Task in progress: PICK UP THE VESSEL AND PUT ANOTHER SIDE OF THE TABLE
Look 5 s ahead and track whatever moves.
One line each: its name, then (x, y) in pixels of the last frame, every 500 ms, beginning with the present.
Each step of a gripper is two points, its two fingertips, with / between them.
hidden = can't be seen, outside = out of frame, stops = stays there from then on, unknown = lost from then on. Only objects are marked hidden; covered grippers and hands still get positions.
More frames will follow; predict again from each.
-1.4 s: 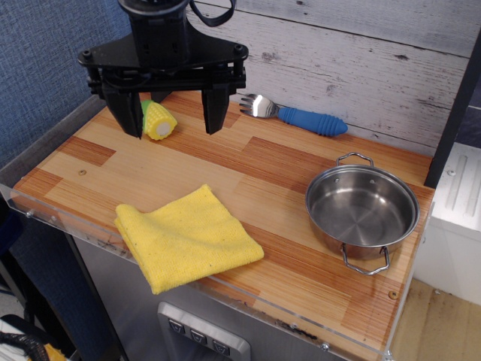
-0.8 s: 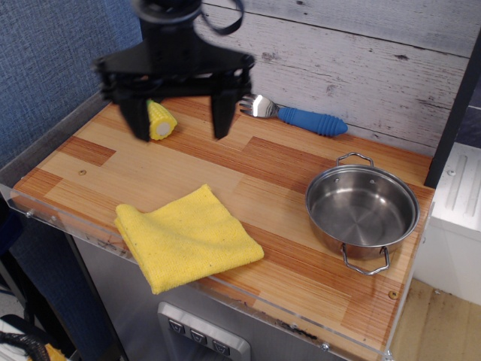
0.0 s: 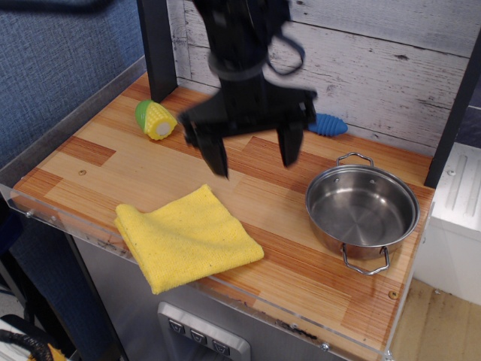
stainless steel pot: (362, 212) (362, 212) (362, 212) (367, 213) (371, 214) (376, 215) (355, 168) (283, 120) (186, 114) (126, 134) (84, 149)
black robot gripper: (224, 178)/(289, 166) (260, 199)/(323, 193) (296, 221)/(357, 219) (302, 218)/(349, 217) (309, 215)/(340, 215) (315, 213)/(332, 213) (293, 163)/(305, 162) (221, 119)/(233, 118) (128, 120)/(138, 118) (71, 142)/(82, 140) (34, 164)/(46, 161)

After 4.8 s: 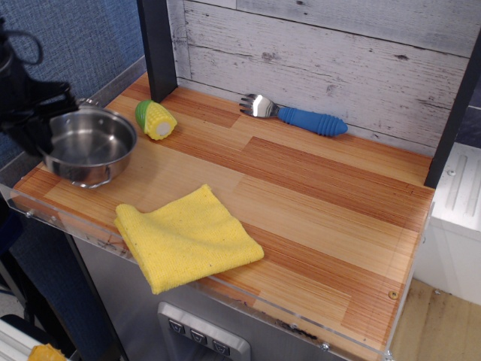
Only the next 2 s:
stainless steel pot: (89, 145) (77, 155) stops
black robot gripper: (38, 156)/(48, 153) (29, 177)/(42, 173) (26, 186)/(62, 173) (12, 165)/(56, 147) (0, 128)/(39, 111)

